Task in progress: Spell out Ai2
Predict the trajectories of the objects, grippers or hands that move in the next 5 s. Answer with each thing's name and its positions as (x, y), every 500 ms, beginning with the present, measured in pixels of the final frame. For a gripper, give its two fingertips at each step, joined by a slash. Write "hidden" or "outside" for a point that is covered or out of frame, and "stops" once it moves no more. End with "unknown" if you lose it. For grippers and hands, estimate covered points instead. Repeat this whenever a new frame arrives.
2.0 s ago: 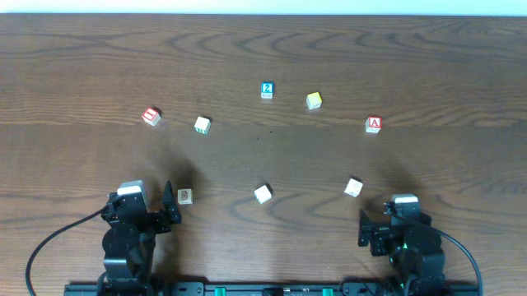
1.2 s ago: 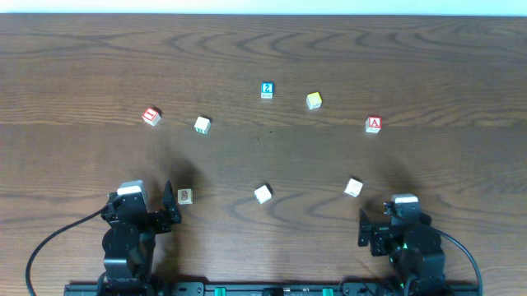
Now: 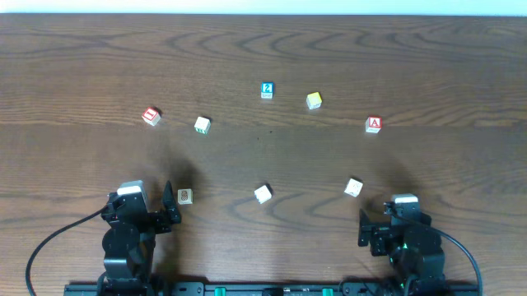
robot's left gripper: (126, 189)/(168, 183) (127, 187)/(169, 182) (134, 174)/(175, 171) (120, 128)/(161, 122) (115, 110)/(152, 98) (126, 118)/(163, 113) (130, 112)/(166, 116) (139, 120)/(166, 126) (145, 115)/(163, 120) (148, 116)/(160, 119) (150, 116)/(160, 119)

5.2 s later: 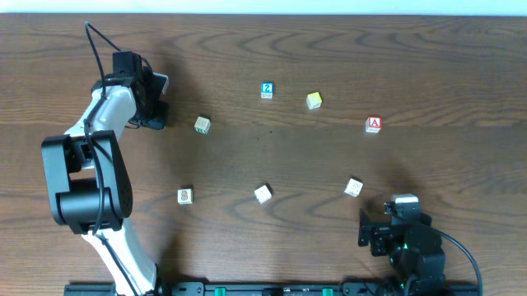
red letter I block: hidden hidden (275, 115) (273, 127) stops
robot's left gripper: (151, 116)/(160, 119) (229, 76)/(236, 84) (273, 108)/(274, 118) (270, 124)/(271, 133) (272, 125)/(272, 134) (273, 126)/(274, 135) (273, 126)/(273, 136) (269, 119)/(269, 139) (266, 115)/(268, 137) (264, 111)/(266, 135) (262, 112)/(266, 135)

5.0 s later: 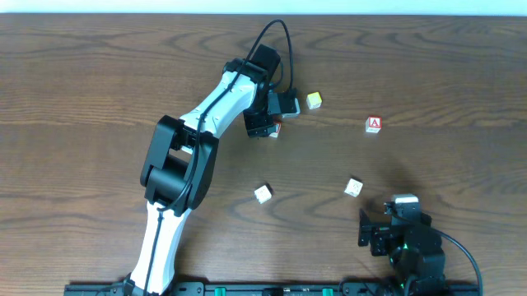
robot's left gripper: (262, 112)/(266, 135) (255, 108)/(259, 126) (248, 46)/(270, 73) (249, 65)/(276, 79) (253, 82)/(278, 86) (254, 90)/(278, 92) (260, 91)/(274, 92) (263, 90)/(272, 90) (268, 73)/(277, 76) (295, 105)/(303, 110) (290, 121)/(297, 126)

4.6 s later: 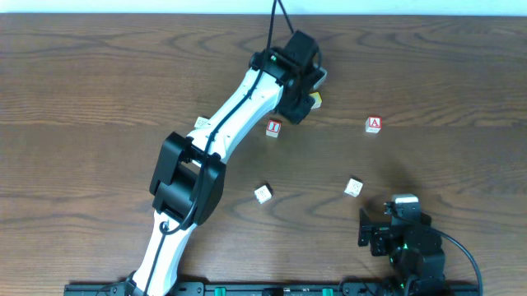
robot's left gripper: (294, 109)/(301, 114) (291, 121)/(298, 126) (289, 131)/(297, 136) (286, 127)/(293, 131) (284, 124)/(292, 128) (283, 124)/(291, 128) (280, 124)/(289, 126) (281, 125)/(291, 126) (279, 124)/(294, 127) (277, 109)/(292, 113) (218, 31)/(238, 33)

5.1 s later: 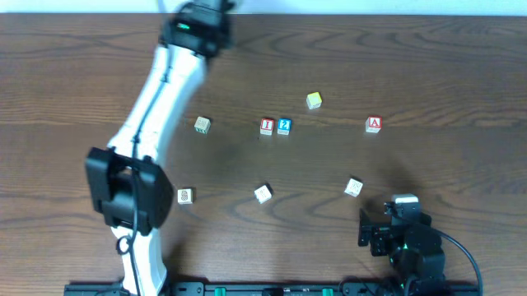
robot's left gripper: (188, 25)/(208, 25) (121, 9)/(146, 2) (128, 6)/outside (136, 10)/(166, 6) (137, 22)/(167, 18) (138, 25)/(168, 21) (138, 25)/(168, 21) (138, 26)/(168, 22) (138, 26)/(168, 22) (130, 32)/(159, 28) (99, 37)/(127, 30)
robot's right gripper: (362, 211)/(404, 208) (363, 206)/(406, 203) (416, 153)/(457, 159) (419, 74)/(461, 93) (375, 58)/(412, 71) (362, 91)/(397, 103) (357, 117)/(391, 123) (364, 123)/(381, 125) (367, 123)/(377, 124) (336, 81)/(345, 81) (227, 108)/(237, 104)

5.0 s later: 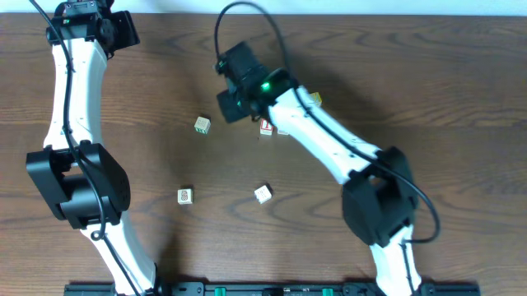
robot's left gripper: (99, 37)/(127, 30) (102, 37)/(130, 30) (104, 37)/(132, 30) (104, 37)/(132, 30) (104, 37)/(132, 30) (104, 37)/(132, 30) (127, 38)/(138, 36) (210, 92)/(211, 92) (229, 115)/(230, 115) (229, 114)/(230, 113) (240, 122)/(241, 121)
robot's right gripper: (227, 108)/(237, 104) (238, 122)/(247, 120) (250, 125)/(259, 125) (250, 125)/(259, 125) (247, 125)/(262, 125) (243, 121)/(260, 120) (253, 94)/(254, 94) (334, 91)/(334, 91) (303, 125)/(303, 125) (314, 118)/(314, 118) (291, 123)/(291, 123)

